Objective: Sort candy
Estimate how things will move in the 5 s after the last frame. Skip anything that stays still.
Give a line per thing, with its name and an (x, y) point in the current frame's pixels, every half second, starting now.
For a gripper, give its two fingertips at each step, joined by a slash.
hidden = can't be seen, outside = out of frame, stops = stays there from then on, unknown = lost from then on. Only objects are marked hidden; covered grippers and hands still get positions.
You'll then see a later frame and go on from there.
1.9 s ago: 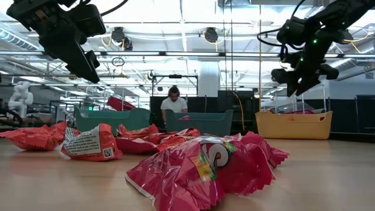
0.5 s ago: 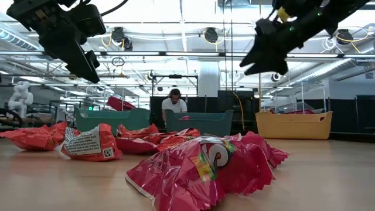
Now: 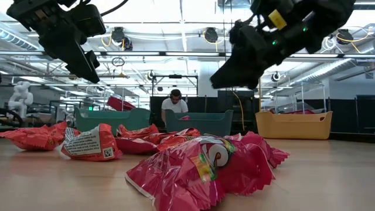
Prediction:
orange-red candy packet: hidden hidden hidden (193, 126) (220, 119) (264, 106) (299, 98) (297, 108) (294, 117) (294, 121) (294, 121)
robot's left gripper: (97, 81)/(89, 72) (97, 81)/(89, 72) (96, 81)/(88, 72) (96, 81)/(88, 72) (97, 81)/(89, 72) (101, 77)/(93, 68) (115, 60)/(108, 48) (132, 33)/(126, 17) (132, 51)/(130, 33) (135, 54)/(134, 29) (153, 65)/(160, 46)
robot's right gripper: (210, 80)/(212, 86) (173, 107)/(178, 110) (161, 126)/(171, 127) (177, 151)/(180, 150) (201, 90)/(201, 90) (266, 85)/(267, 85) (295, 101)/(299, 101) (286, 101)/(299, 102) (281, 89)/(292, 95) (291, 96)/(304, 101) (288, 80)/(298, 89)

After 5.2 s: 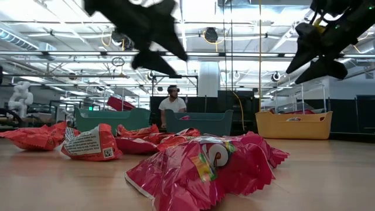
pink candy packet: (227, 144) (227, 144) (227, 144) (205, 127) (172, 114) (135, 102) (106, 94) (108, 100) (110, 104) hidden hidden
robot's left gripper: (175, 74)/(187, 59) (223, 105)/(245, 100) (226, 148)/(251, 150) (219, 134)/(223, 134) (183, 72)/(185, 72) (127, 85)/(128, 85) (112, 95)/(113, 95) (112, 93)/(115, 93) (114, 93)/(118, 93) (117, 94)/(125, 93) (128, 88)/(134, 85)
robot's right gripper: (287, 74)/(296, 83) (291, 71)/(297, 80) (295, 74)/(300, 82) (295, 73)/(300, 81) (294, 71)/(299, 80) (284, 65)/(291, 75) (279, 66)/(287, 77) (275, 63)/(283, 75) stops

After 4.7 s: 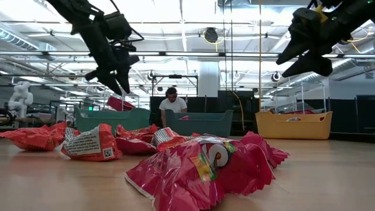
orange-red candy packet: (36, 138) (36, 138) (36, 138) (36, 138) (35, 136) (33, 134) (133, 96) (222, 68) (262, 82) hidden hidden
orange-red candy packet with white label: (91, 144) (91, 144) (91, 144) (91, 144) (91, 144) (91, 144) (100, 145) (106, 146) stops
robot's left gripper: (121, 94)/(129, 92) (130, 82)/(136, 77) (114, 72)/(121, 65) (89, 82)/(90, 75) (70, 129)/(60, 127) (53, 132)/(52, 132) (160, 72)/(160, 72) (221, 67)/(221, 67) (261, 78)/(261, 78) (266, 87)/(270, 85) (261, 71)/(267, 67)

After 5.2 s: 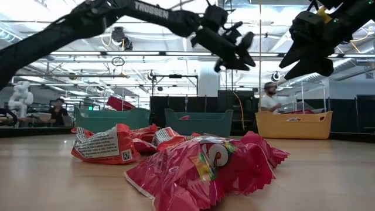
robot's left gripper: (249, 67)/(255, 63) (231, 67)/(236, 63) (244, 58)/(250, 53) (238, 78)/(245, 74) (170, 67)/(174, 60) (132, 46)/(131, 37) (122, 48)/(121, 39) (120, 46)/(119, 37) (118, 46)/(115, 36) (113, 44)/(109, 34) (109, 40)/(103, 28)
robot's right gripper: (280, 68)/(285, 78) (280, 68)/(285, 78) (280, 68)/(285, 78) (280, 68)/(285, 78) (273, 59)/(278, 71) (266, 52)/(274, 65) (264, 50)/(274, 66) (245, 71)/(247, 81) (201, 109)/(208, 111) (185, 153)/(190, 147) (189, 121)/(189, 121)

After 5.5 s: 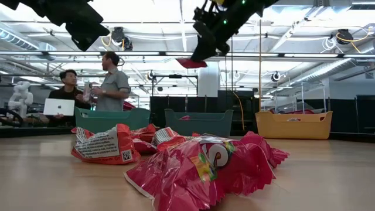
pink candy packet: (192, 63) (201, 90) (210, 120) stops
orange-red candy packet: (138, 134) (138, 134) (138, 134) (138, 134) (138, 134) (138, 134) (138, 134) (139, 135) (140, 135) (149, 119) (192, 60)
robot's left gripper: (108, 32)/(101, 20) (108, 31)/(101, 18) (108, 31)/(101, 18) (108, 31)/(101, 18) (108, 31)/(101, 18) (108, 31)/(100, 19) (107, 32)/(100, 19) (106, 34)/(99, 22) (103, 36)/(95, 23) stops
robot's right gripper: (190, 62)/(190, 62) (201, 97)/(201, 97) (202, 101)/(207, 102) (203, 87)/(209, 89) (187, 58)/(193, 64) (170, 53)/(176, 60) (156, 85)/(164, 91) (144, 117)/(150, 119) (128, 143)/(135, 142) (141, 127)/(142, 127) (182, 50)/(182, 50)

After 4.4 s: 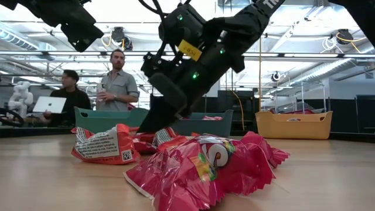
orange-red candy packet: (142, 134) (179, 59) (243, 67) (288, 88) hidden hidden hidden hidden hidden hidden hidden
robot's left gripper: (102, 35)/(93, 22) (102, 35)/(94, 22) (102, 35)/(94, 23) (104, 35)/(96, 23) (106, 36)/(99, 24) stops
robot's right gripper: (137, 138)/(138, 137) (172, 62)/(173, 62) (237, 54)/(237, 54) (285, 89)/(287, 89) (293, 100)/(298, 100) (291, 101)/(304, 101) (287, 94)/(300, 95) (273, 65)/(281, 71) (243, 31)/(243, 42) (212, 42)/(209, 50) (185, 83)/(178, 85)

